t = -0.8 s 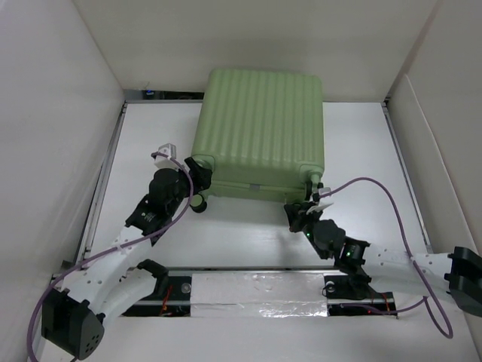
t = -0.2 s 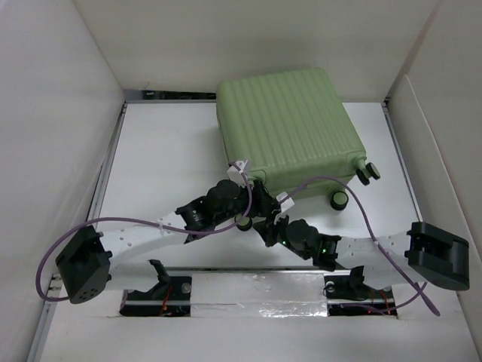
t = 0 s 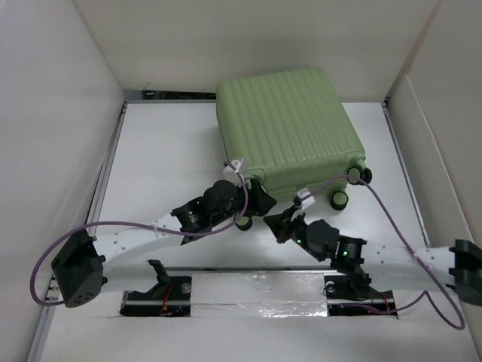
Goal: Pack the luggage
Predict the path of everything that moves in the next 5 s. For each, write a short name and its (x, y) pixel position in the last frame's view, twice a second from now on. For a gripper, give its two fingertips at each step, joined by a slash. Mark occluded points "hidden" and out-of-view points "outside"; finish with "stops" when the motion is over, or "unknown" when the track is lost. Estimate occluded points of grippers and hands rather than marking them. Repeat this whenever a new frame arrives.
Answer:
robot's left gripper: (260, 198)/(275, 200) (255, 197)/(270, 199) (256, 197)/(270, 199) (255, 195)/(269, 196) (256, 196)/(270, 197) (271, 199)/(285, 200) (273, 198)/(285, 199) (256, 189)/(278, 194) (232, 189)/(234, 189) (248, 207)/(259, 209) (246, 197)/(256, 198)
robot's right gripper: (265, 215)/(265, 215) (322, 189)/(332, 191) (320, 187)/(327, 188) (323, 184)/(325, 184) (315, 189)/(315, 189) (266, 209)/(266, 209) (243, 208)/(243, 208) (237, 229)/(247, 222) (270, 228)/(270, 228) (266, 210)/(284, 203) (260, 195)/(281, 187)

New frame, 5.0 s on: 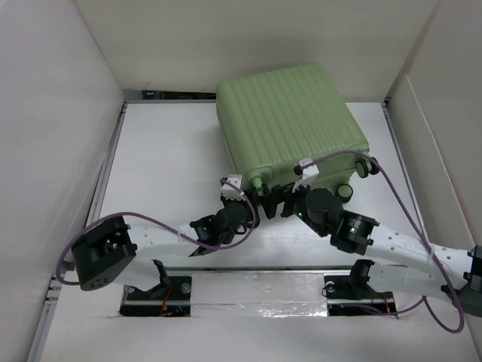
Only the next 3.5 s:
robot's left gripper: (246, 197)/(256, 198) (249, 197)/(251, 197) (245, 197)/(247, 197) (240, 196)/(242, 196) (232, 187)/(235, 187) (193, 168)/(213, 159) (183, 164)/(205, 157) (167, 162)/(189, 158)
robot's right gripper: (260, 195)/(280, 187) (248, 196)/(268, 187) (244, 187)/(262, 181) (252, 190)/(269, 184) (258, 195)/(271, 189) (255, 197)/(268, 190) (241, 199)/(264, 180) (314, 173)/(337, 162)

